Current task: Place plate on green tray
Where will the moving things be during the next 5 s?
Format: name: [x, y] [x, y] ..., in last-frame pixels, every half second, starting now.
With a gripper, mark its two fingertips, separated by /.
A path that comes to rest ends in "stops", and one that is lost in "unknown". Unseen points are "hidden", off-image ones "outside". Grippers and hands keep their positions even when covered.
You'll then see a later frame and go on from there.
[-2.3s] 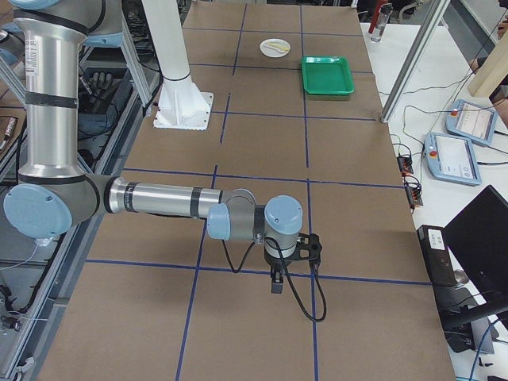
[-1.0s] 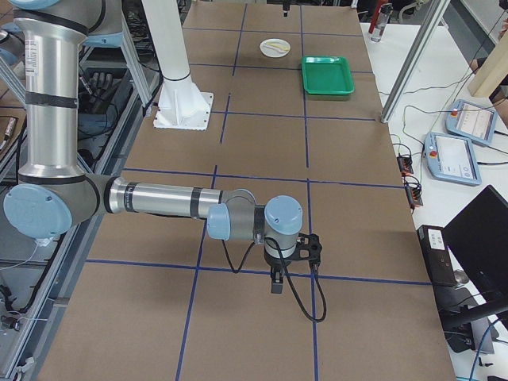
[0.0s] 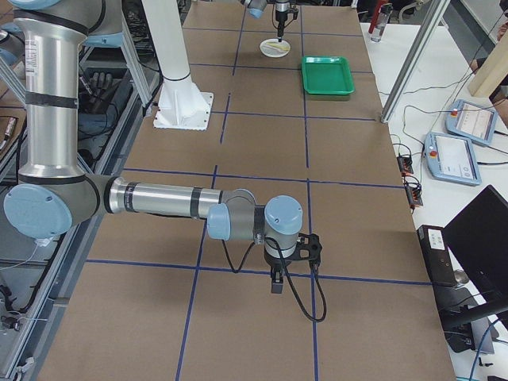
white plate with yellow utensil: [275, 48] [275, 48] [275, 48] [273, 46] [278, 42] [290, 39] [303, 46] [315, 58] [328, 69] [329, 74] [329, 76]
robot's left gripper: [280, 40]/[278, 46] [278, 44]/[277, 48] [277, 47]/[277, 47] [274, 44]/[274, 44] [273, 37]/[273, 37] [284, 35]/[284, 35] [301, 42]/[301, 42] [313, 56]/[313, 57] [318, 67]/[318, 67] [318, 69]/[319, 69] [314, 65]/[321, 67]

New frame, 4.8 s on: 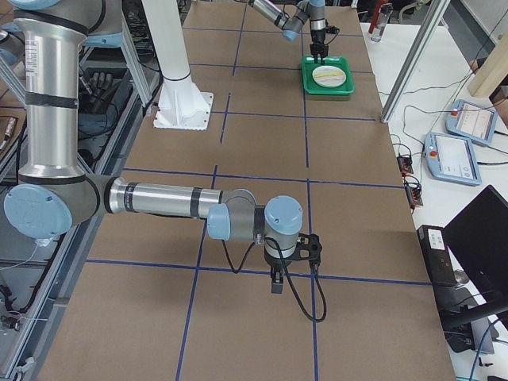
robot's left gripper: [314, 67]/[320, 68] [313, 58]/[320, 60] [314, 38]/[318, 41] [313, 16]/[312, 23] [312, 1]/[307, 9] outside/[292, 0] outside/[278, 2] outside stops

